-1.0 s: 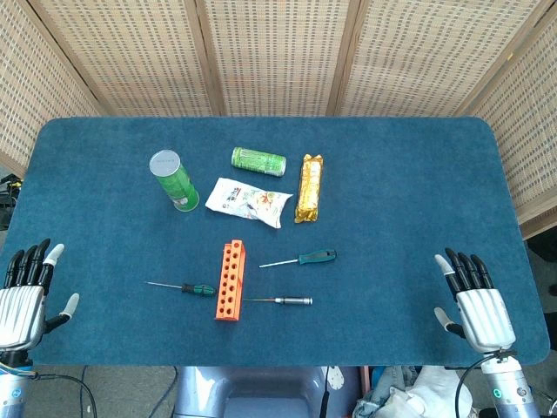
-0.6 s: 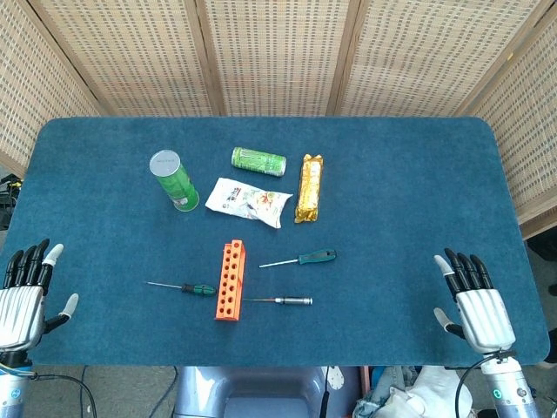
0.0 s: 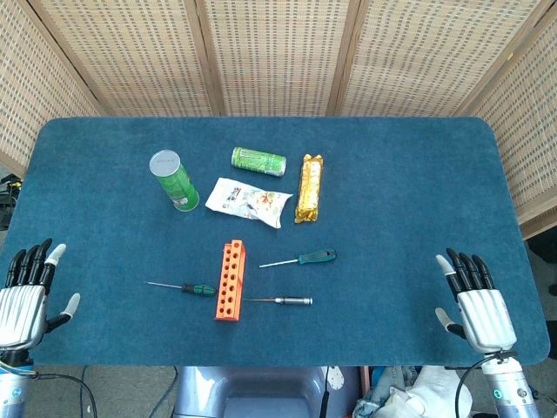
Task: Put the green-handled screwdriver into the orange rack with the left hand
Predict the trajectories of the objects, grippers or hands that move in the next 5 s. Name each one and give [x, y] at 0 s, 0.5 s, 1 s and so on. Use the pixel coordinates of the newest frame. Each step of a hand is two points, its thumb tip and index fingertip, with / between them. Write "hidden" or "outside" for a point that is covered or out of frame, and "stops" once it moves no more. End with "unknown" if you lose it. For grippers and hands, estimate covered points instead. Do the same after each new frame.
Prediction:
green and black handled screwdriver: [184, 287] [184, 287] [184, 287] [184, 287] [184, 287] [184, 287] [184, 287] [184, 287] [183, 277] [187, 262] [210, 254]
left robot hand: [78, 294]/[64, 245] [104, 301]/[98, 251] [152, 307]/[158, 268] [178, 304]/[184, 274] [187, 304]/[192, 279] [197, 300]/[203, 278] [200, 300]/[205, 280] [202, 297]/[205, 283] [198, 285]/[200, 270] [203, 265]/[201, 249] [220, 256]/[218, 239]
right robot hand: [437, 308]/[438, 256] [439, 308]/[441, 255] [440, 308]/[442, 255] [443, 306]/[446, 253] stops

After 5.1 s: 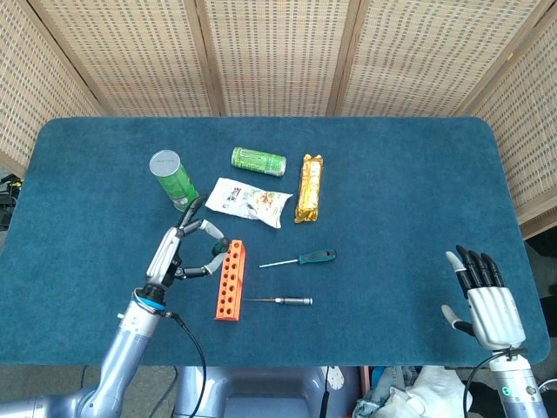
green and black handled screwdriver: [215, 253] [236, 256] [241, 259] [238, 263] [233, 265] stops
left robot hand: [224, 255]/[222, 238] [245, 259]/[242, 241] [249, 262]/[247, 245] [247, 266]/[245, 250] [238, 269]/[236, 253] [232, 270]/[231, 255] [231, 273]/[230, 259] [231, 273]/[230, 259] [225, 264]/[230, 243] [217, 258]/[223, 235] [182, 258]/[186, 232]

